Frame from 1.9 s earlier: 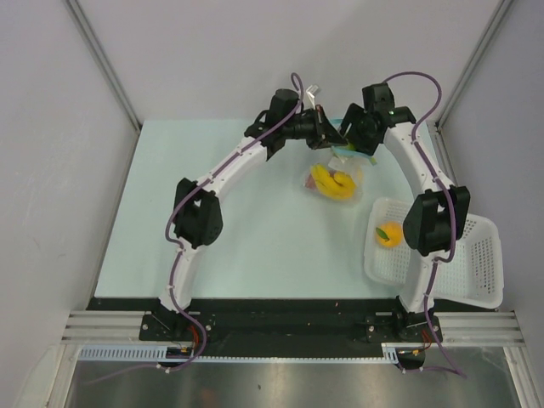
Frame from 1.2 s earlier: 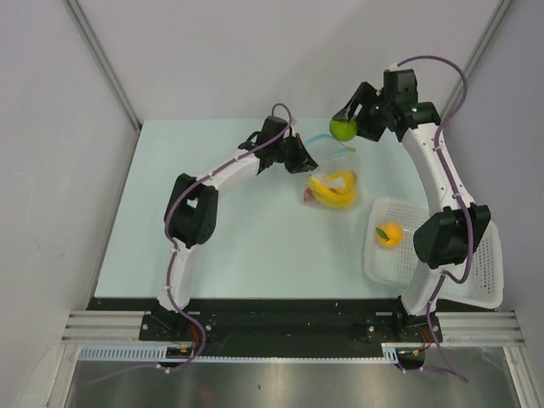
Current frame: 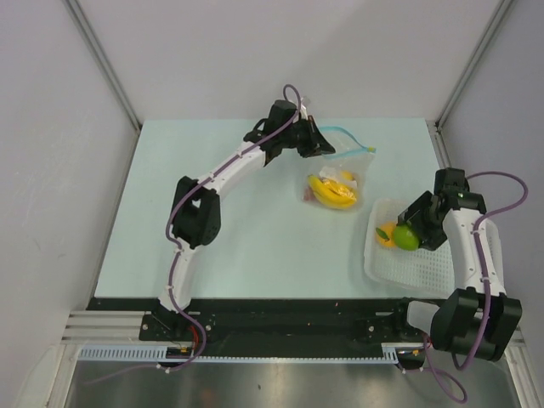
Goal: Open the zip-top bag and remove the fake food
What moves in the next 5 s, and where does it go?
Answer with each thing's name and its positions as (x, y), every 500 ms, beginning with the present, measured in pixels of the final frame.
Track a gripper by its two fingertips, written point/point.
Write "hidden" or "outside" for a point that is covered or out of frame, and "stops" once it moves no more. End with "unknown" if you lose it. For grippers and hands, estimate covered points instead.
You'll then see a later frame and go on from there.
clear zip-top bag: (337, 171) (338, 172) (337, 174) (337, 177) (336, 178) (336, 179) (335, 182) (336, 185) (335, 185) (334, 182) (334, 180)
green apple: (406, 236) (410, 257) (427, 268) (417, 268) hidden (416, 264) (413, 260) (425, 264) (427, 262) hidden hidden
yellow pear: (345, 178) (345, 181) (343, 184) (342, 184) (341, 184) (341, 184) (341, 183) (340, 182) (338, 179) (335, 164) (340, 163)
robot's left gripper: (334, 151)/(334, 151) (340, 161)/(340, 161) (339, 171)/(339, 171) (336, 179)/(336, 179) (334, 180)/(334, 180) stops
robot's right gripper: (402, 226)/(419, 244) (398, 220)/(421, 242) (370, 157)/(397, 172) (326, 124)/(345, 131) (324, 143)/(332, 145) (334, 164)/(343, 167) (327, 171)/(348, 177) (326, 185)/(350, 191) (326, 183)/(346, 187) (325, 153)/(344, 158) (335, 155)/(355, 162)

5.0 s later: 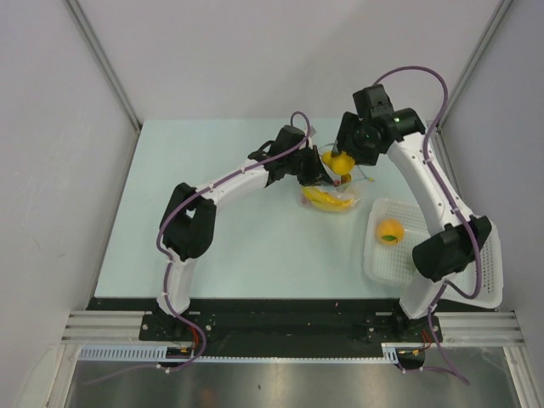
clear zip-top bag: (334, 180) (333, 178) (333, 176) (333, 176) (333, 176) (333, 178) (333, 180) (335, 181) (335, 184) (329, 177) (324, 171)
yellow pear: (339, 162) (391, 209) (403, 250) (401, 257) (400, 268) stops
yellow banana bunch: (327, 196) (327, 196) (327, 196) (327, 196) (327, 196) (327, 196) (327, 196) (329, 196) (331, 196) (326, 186) (321, 177)
red grape bunch: (319, 199) (319, 199) (319, 199) (319, 199) (319, 199) (319, 199) (319, 199) (320, 198) (321, 196) (315, 190) (309, 186)
robot's left gripper: (332, 183)/(332, 183) (330, 178)/(330, 178) (330, 176)/(330, 176) (330, 176)/(330, 176) (330, 177)/(330, 177) (332, 179)/(332, 179) (333, 181)/(333, 181) (336, 182)/(336, 182) (338, 181)/(338, 181) (338, 182)/(338, 182) (339, 174)/(339, 174)
robot's right gripper: (335, 155)/(355, 162) (390, 201)/(410, 212) (399, 243)/(419, 253) (390, 224)/(418, 237) (368, 154)/(392, 163) (327, 152)/(335, 155) (331, 169)/(338, 171) (343, 185)/(350, 186) (346, 192)/(356, 193) (351, 189)/(351, 189) (341, 162)/(342, 162)

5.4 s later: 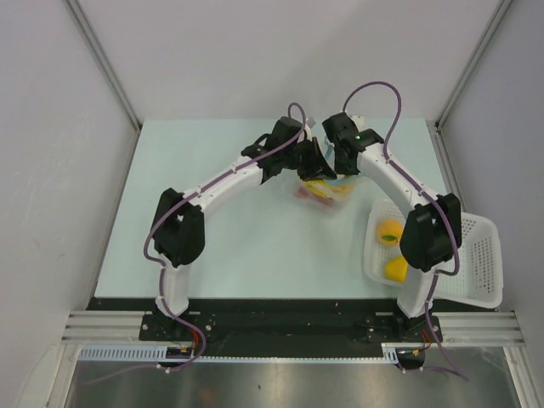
clear zip-top bag: (326, 178) (311, 194) (318, 184) (320, 182) (322, 182) (322, 182) (323, 182) (324, 180) (330, 176) stops
green apple: hidden (426, 262) (426, 262) (426, 261) (426, 261) (426, 261) (430, 271) (434, 275) hidden (437, 277) (438, 277)
yellow pear: (398, 268) (399, 268) (400, 268) (400, 268) (400, 268) (400, 268) (400, 266) (407, 259) (409, 256) stops
yellow banana bunch: (327, 185) (311, 182) (350, 143) (379, 120) (402, 186) (423, 223) (432, 239) (440, 246) (439, 245) (445, 249) (447, 251)
red grape bunch: (314, 196) (308, 219) (317, 207) (316, 207) (316, 207) (315, 207) (316, 207) (317, 206) (321, 201) stops
robot's left gripper: (334, 175)/(334, 175) (327, 167)/(327, 167) (328, 161)/(328, 161) (327, 162)/(327, 162) (324, 165)/(324, 165) (325, 164)/(325, 164) (325, 164)/(325, 164) (327, 163)/(327, 163) (333, 160)/(333, 160) (337, 159)/(337, 159) (337, 162)/(337, 162)
robot's right gripper: (348, 172)/(349, 172) (339, 162)/(339, 161) (351, 134)/(352, 134) (374, 116)/(375, 115) (436, 154)/(436, 154) (459, 220)/(459, 221) (458, 220)/(472, 224) (424, 202)/(448, 207) (355, 143)/(359, 144) (340, 161)/(341, 161) (336, 183)/(337, 184)

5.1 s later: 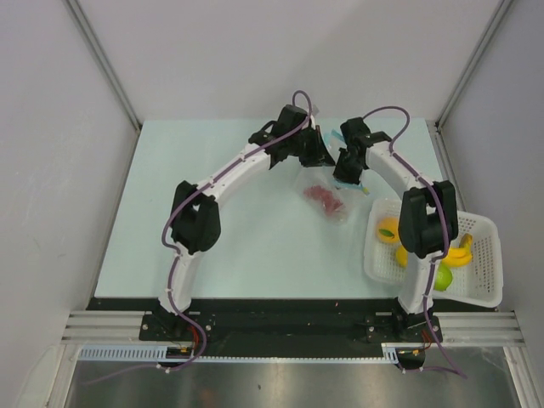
clear zip-top bag: (331, 179) (330, 184) (329, 189) (330, 190) (332, 188) (332, 188) (336, 178) (349, 150) (355, 147) (367, 132) (374, 128)
yellow banana bunch: (447, 252) (448, 252) (448, 252) (447, 252) (443, 249) (437, 245) stops
red grape bunch: (324, 199) (321, 201) (319, 206) (322, 207) (336, 189) (344, 174) (357, 154) (412, 211) (398, 240) (390, 256) (388, 259)
robot's left gripper: (335, 164)/(335, 164) (333, 172)/(333, 172) (330, 178)/(330, 178) (325, 182)/(325, 182) (325, 182)/(325, 182) (324, 181)/(324, 181) (330, 170)/(330, 170) (350, 136)/(350, 136) (352, 135)/(357, 125) (336, 135)/(349, 120) (317, 213)/(335, 217)
robot's right gripper: (334, 187)/(335, 188) (327, 194)/(335, 197) (321, 204)/(335, 207) (331, 202)/(332, 202) (336, 175)/(336, 175) (345, 161)/(346, 161) (362, 137)/(362, 138) (424, 201)/(425, 201) (406, 229)/(408, 231) (390, 224)/(409, 235) (370, 214)/(397, 225)

